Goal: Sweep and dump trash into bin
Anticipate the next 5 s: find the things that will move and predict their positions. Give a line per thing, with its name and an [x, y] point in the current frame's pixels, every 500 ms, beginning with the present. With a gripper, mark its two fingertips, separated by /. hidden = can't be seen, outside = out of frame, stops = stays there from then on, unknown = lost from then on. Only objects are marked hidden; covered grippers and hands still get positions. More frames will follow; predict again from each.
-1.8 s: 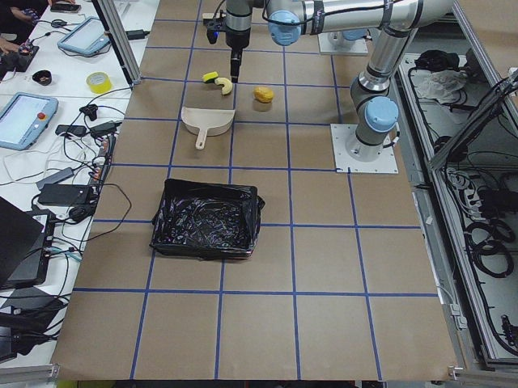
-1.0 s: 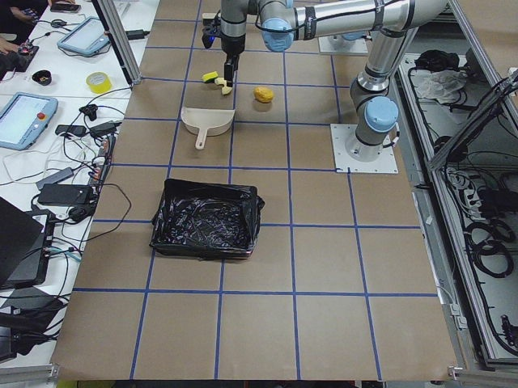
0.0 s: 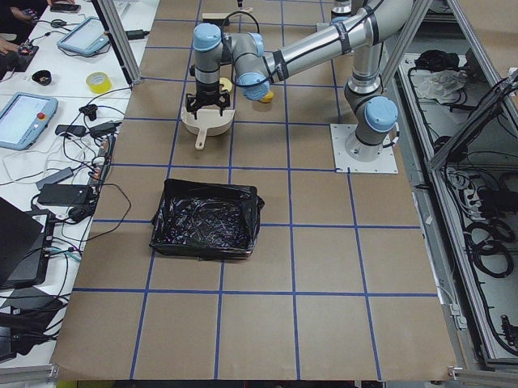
hand brush with black bristles: [223, 17] [223, 17] [223, 19] [221, 13] [216, 15] [213, 28] [212, 45] [214, 58] [216, 72] [215, 82] [211, 90]
robot's left gripper: [198, 119]/[221, 116] [187, 127]/[210, 129] [190, 138]/[212, 139] [193, 144]/[212, 144] [195, 145]/[212, 144] [196, 144]/[211, 143] [201, 144]/[208, 144] stops
robot's right gripper: [240, 10]/outside [243, 21]/[241, 12] [244, 21]/[243, 17] [243, 16]/[242, 13] [236, 15]/[236, 12] [236, 32]/[236, 28] [234, 54]/[234, 49] [239, 71]/[239, 67] [245, 86]/[246, 82] [240, 99]/[242, 96] [233, 111]/[235, 108]

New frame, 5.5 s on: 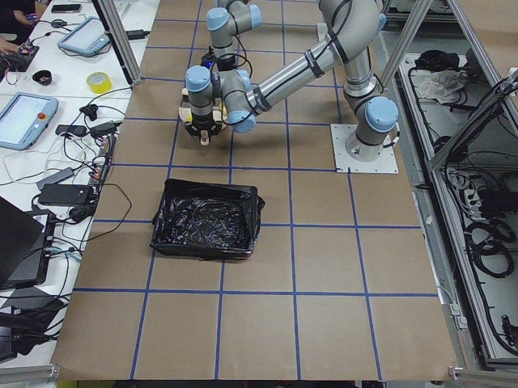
beige dustpan: [205, 121] [212, 123] [220, 124] [226, 125] [228, 127] [236, 127] [244, 125] [252, 124] stops
hand brush with black bristles: [207, 97] [217, 98] [226, 98] [229, 99] [226, 100] [235, 92] [247, 81] [259, 71] [260, 80] [256, 96] [243, 107]
yellow sponge: [194, 116] [203, 118] [211, 119] [216, 120] [219, 122] [226, 122] [234, 121] [241, 121] stops
pale curved bread piece: [213, 112] [221, 114] [230, 115] [235, 117] [236, 119] hidden hidden hidden hidden hidden hidden
golden-brown bread roll: hidden hidden hidden hidden hidden hidden hidden [263, 95] hidden hidden [244, 114]
robot's left gripper: [202, 140]/[210, 140] [209, 145]/[217, 145] [217, 144]/[225, 144] [219, 144]/[227, 144] [221, 146]/[229, 147] [231, 147]/[239, 147] [244, 144]/[252, 144] [250, 143]/[258, 143] stops
robot's right gripper: [233, 101]/[234, 97] [244, 89]/[245, 85] [253, 99]/[255, 95] [254, 109]/[256, 106] [249, 110]/[251, 106] [245, 89]/[246, 84] [264, 70]/[265, 66] [282, 70]/[284, 66] [286, 91]/[288, 87] [277, 106]/[279, 102] [268, 116]/[269, 113]

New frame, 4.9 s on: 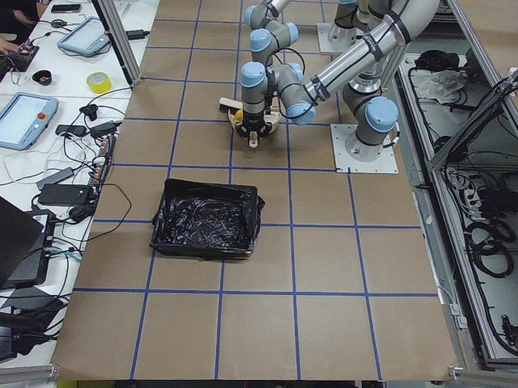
beige dustpan: [254, 124] [252, 123] [250, 122] [246, 125] [243, 137] [241, 149] [241, 172] [243, 212] [237, 216] stops
hand brush with black bristles: [244, 109] [240, 99] [233, 83] [223, 59] [217, 40] [211, 22] [210, 12] [216, 15] stops
yellow sponge: [242, 121] [240, 121] [237, 121] [234, 125] [234, 142] [235, 159] [237, 183] [241, 218] [224, 219] [220, 215] [219, 213]
pale curved bread piece: hidden hidden hidden hidden hidden hidden [249, 174] [253, 207] [237, 211] [221, 216] [215, 217]
golden-brown bread roll: [244, 115] [242, 113] [238, 112] [234, 115] [230, 132] [226, 149] [225, 174] [227, 210] [214, 210] [195, 205] [184, 202]
robot's left gripper: [250, 143]/[258, 143] [249, 143]/[256, 143] [248, 143]/[255, 143] [244, 147]/[252, 146] [241, 153]/[249, 152] [254, 175]/[262, 171] [271, 205]/[279, 199] [279, 237]/[287, 229] [262, 241]/[273, 235] [246, 243]/[258, 238] [230, 231]/[242, 228]
robot's right gripper: [269, 116]/[270, 112] [268, 110]/[269, 106] [260, 92]/[261, 88] [247, 67]/[248, 63] [238, 42]/[239, 38] [232, 18]/[233, 14] [230, 13]/[229, 10] [236, 17]/[236, 14] [240, 17]/[240, 14] [240, 18]/[240, 15] [237, 19]/[237, 11]

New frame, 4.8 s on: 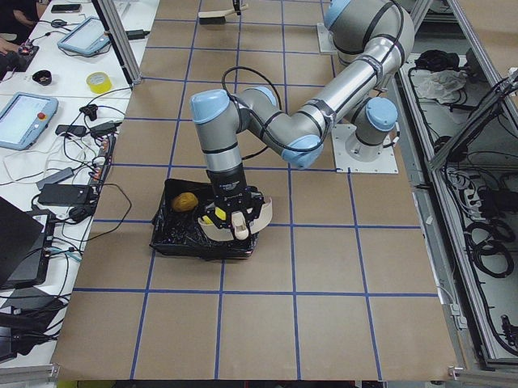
beige dustpan: [236, 221] [233, 214] [230, 206] [227, 199] [222, 190] [217, 181] [210, 163] [198, 131] [187, 98] [191, 102] [197, 111]
robot's left gripper: [237, 239]/[250, 236] [224, 223]/[237, 220] [218, 204]/[230, 203] [215, 193]/[227, 192] [212, 188]/[224, 187] [203, 174]/[216, 175] [186, 161]/[199, 163] [174, 130]/[184, 134] [177, 116]/[186, 119] [186, 127]/[194, 128] [192, 139]/[200, 140]
robot's right gripper: [239, 18]/[239, 14] [236, 18]/[235, 8] [230, 12]/[230, 1] outside outside outside outside stops

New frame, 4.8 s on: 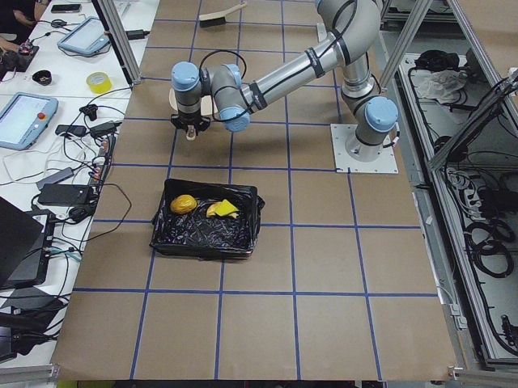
beige dustpan: [194, 106] [199, 116] [202, 122] stops
robot's left gripper: [190, 134]/[198, 135] [192, 140]/[200, 141] [193, 143]/[201, 144] [193, 143]/[202, 144] [189, 135]/[205, 136] [184, 114]/[203, 112] [197, 96]/[218, 87] [216, 83]/[232, 70] [232, 71]/[241, 55] [240, 66]/[243, 48] [242, 65]/[244, 48]

